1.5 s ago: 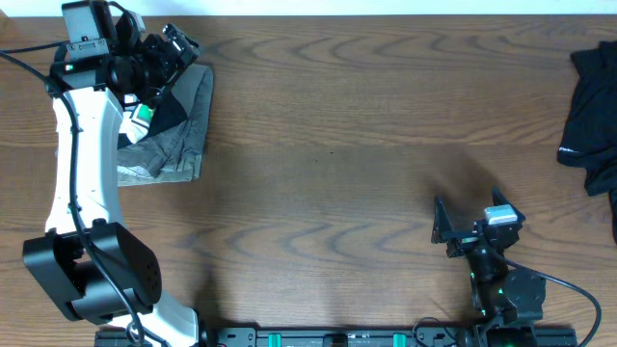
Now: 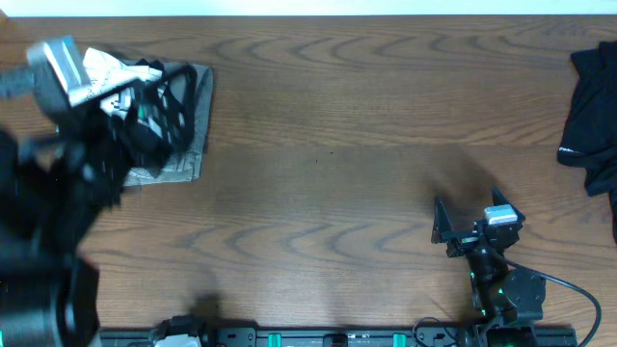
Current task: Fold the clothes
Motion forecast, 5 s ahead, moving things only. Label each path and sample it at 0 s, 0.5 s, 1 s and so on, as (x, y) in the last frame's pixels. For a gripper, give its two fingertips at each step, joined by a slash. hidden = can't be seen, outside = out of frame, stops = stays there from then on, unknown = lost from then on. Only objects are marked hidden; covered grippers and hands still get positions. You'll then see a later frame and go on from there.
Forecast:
robot's left gripper: (143, 85)/(194, 78) (176, 163)/(220, 159) (182, 180)/(222, 174) (168, 189)/(208, 181) (156, 199)/(195, 183) (152, 199)/(200, 188) (153, 197)/(206, 193) (156, 196)/(209, 194) (156, 196)/(209, 194) (143, 200)/(196, 193) (143, 200)/(196, 193)

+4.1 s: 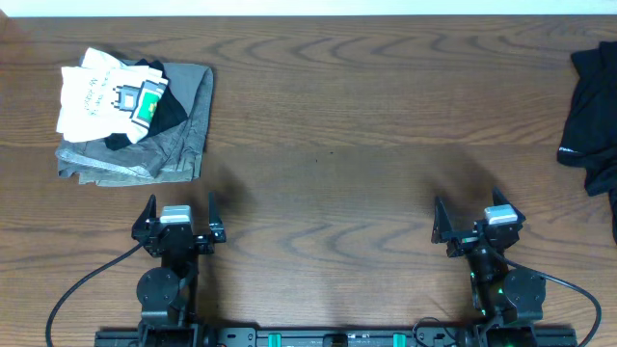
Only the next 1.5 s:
robot's left gripper: (156, 196)/(209, 194) (143, 200)/(196, 193) stops

